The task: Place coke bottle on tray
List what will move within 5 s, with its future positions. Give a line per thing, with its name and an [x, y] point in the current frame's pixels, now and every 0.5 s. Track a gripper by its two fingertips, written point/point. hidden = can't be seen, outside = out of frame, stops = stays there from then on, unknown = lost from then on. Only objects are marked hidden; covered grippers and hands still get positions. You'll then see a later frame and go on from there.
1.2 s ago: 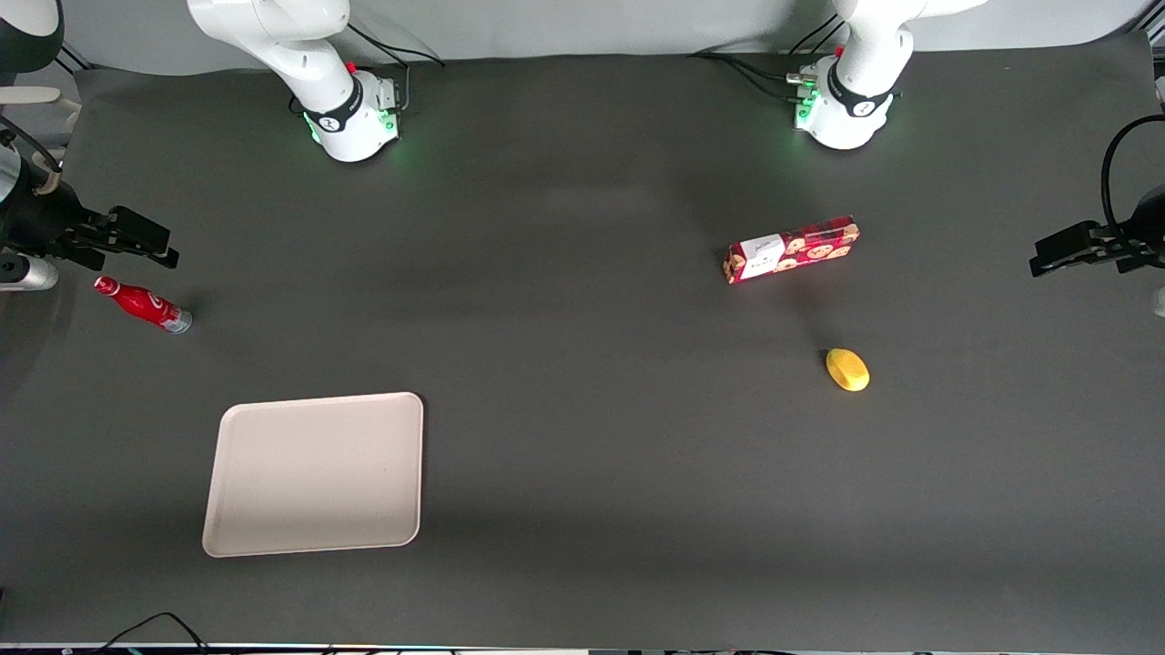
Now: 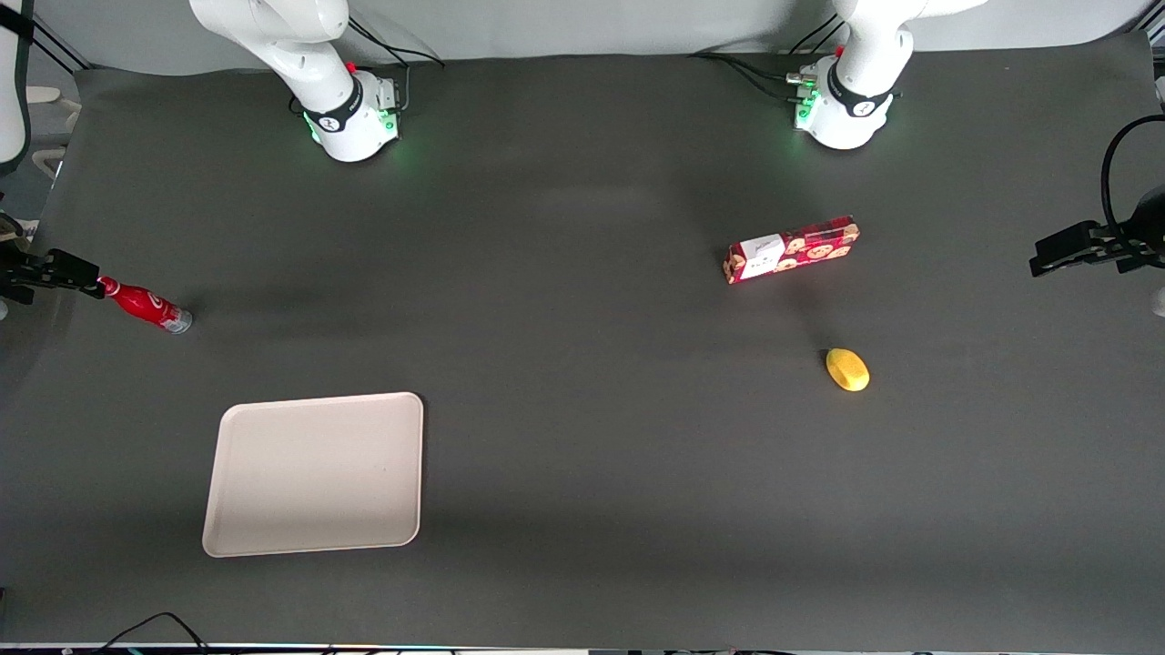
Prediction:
red coke bottle: [146, 306] [146, 306] [146, 306] [146, 306] [146, 306] [144, 306] [137, 306] [105, 305] [50, 325] [48, 387] [121, 480]
gripper: [37, 299]/[102, 293] [65, 299]/[122, 292] [81, 288]/[135, 282] [85, 292]/[137, 287] [87, 293]/[139, 288] [109, 296]/[135, 294] [113, 296]/[133, 294] [69, 290]/[90, 288] outside/[13, 293] outside/[13, 374] [92, 479]/[119, 478]

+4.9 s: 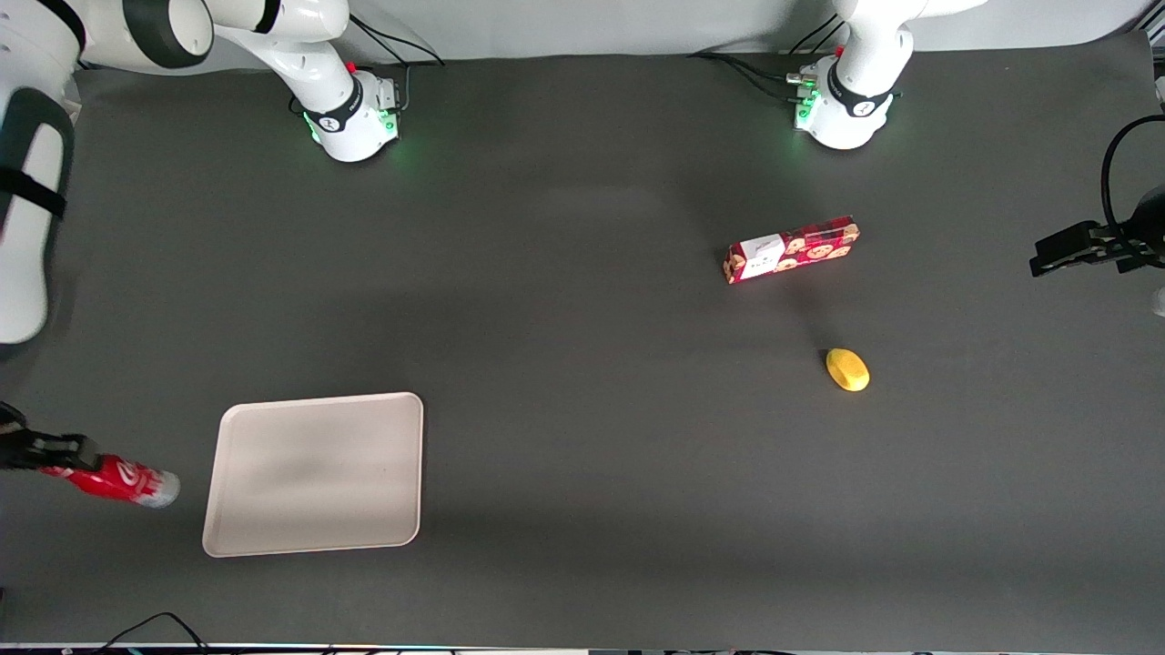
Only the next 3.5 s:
red coke bottle: [116, 479] [152, 486] [187, 493] [220, 500] stops
gripper: [77, 468]/[104, 468] [171, 498]/[194, 497] [181, 497]/[203, 496] [174, 496]/[211, 495] [140, 504]/[199, 502] [81, 428]/[149, 428] [75, 301]/[142, 302] [93, 257]/[159, 254]

